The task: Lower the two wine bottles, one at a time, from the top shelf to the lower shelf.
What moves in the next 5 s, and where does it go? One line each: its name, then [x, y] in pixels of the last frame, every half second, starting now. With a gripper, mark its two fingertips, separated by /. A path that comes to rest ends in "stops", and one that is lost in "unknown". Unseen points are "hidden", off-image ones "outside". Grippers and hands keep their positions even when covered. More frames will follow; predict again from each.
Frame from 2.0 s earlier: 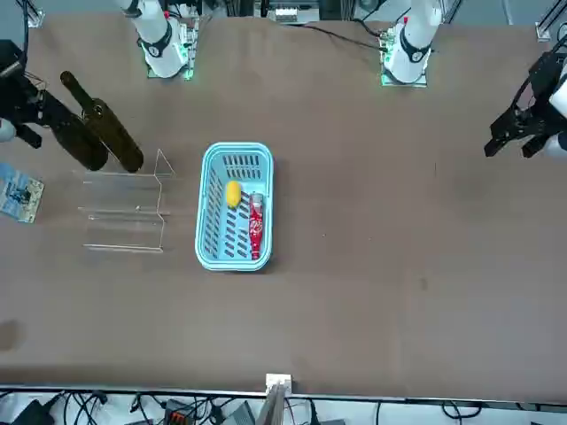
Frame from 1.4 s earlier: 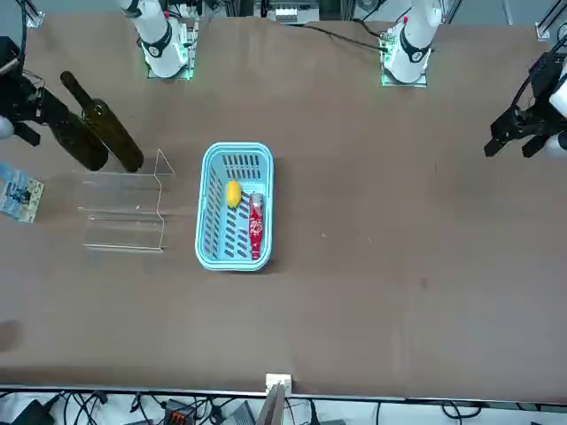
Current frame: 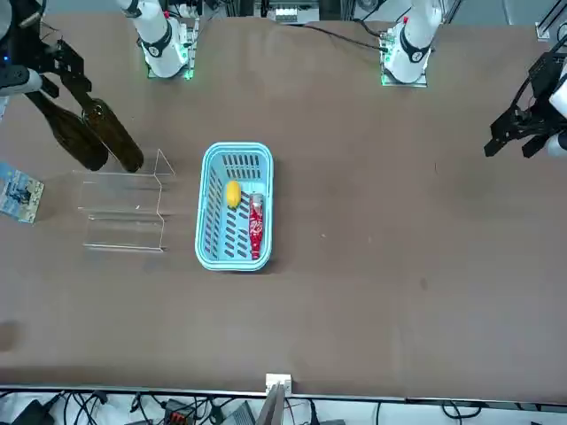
olive straight-shouldered wine bottle: [105, 126] [105, 126] [105, 126] [106, 126] [106, 127] [105, 132] [103, 162] [101, 193] [105, 209] [111, 214] [115, 216]
left gripper: [89, 89]/[56, 95] [92, 86]/[61, 91] [92, 87]/[65, 92] [89, 89]/[72, 93] [88, 90]/[74, 96] [87, 95]/[74, 100] [84, 130]/[72, 137] [81, 165]/[70, 173] [86, 184]/[75, 193] [94, 192]/[84, 202] [99, 196]/[89, 205]

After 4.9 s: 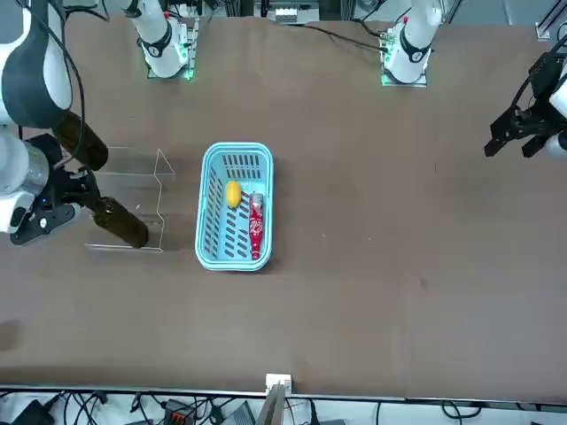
left gripper: [98, 197]/[89, 206] [101, 192]/[90, 202] [103, 187]/[89, 197] [105, 183]/[80, 196] [95, 177]/[65, 189] [60, 147]/[28, 157] [46, 107]/[11, 119] [46, 94]/[11, 105] [50, 92]/[18, 102] [50, 89]/[22, 98] [48, 89]/[24, 98]

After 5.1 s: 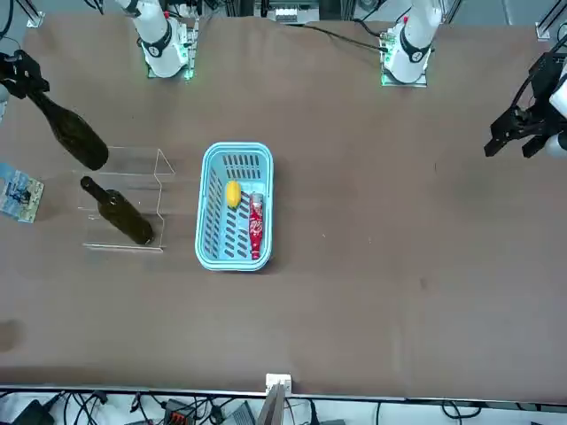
dark slope-shouldered wine bottle: [70, 129] [70, 129] [71, 132] [56, 145] [50, 185] [62, 208] [70, 213] [75, 217] [77, 221] stops
left gripper: [48, 89]/[25, 97] [46, 90]/[31, 99] [47, 92]/[33, 101] [29, 97]/[16, 107] [20, 142]/[8, 154] [32, 173]/[20, 186] [41, 181]/[29, 194] [46, 188]/[35, 201] [48, 192]/[38, 206] [51, 194]/[40, 207] [55, 188]/[36, 210]

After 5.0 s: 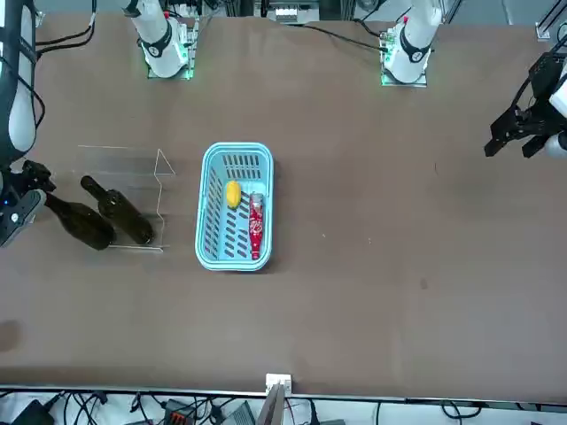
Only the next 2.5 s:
left gripper: [55, 188]/[36, 210] [45, 186]/[16, 219] [32, 162]/[0, 170] [34, 128]/[0, 133] [61, 116]/[20, 120] [81, 120]/[43, 122]

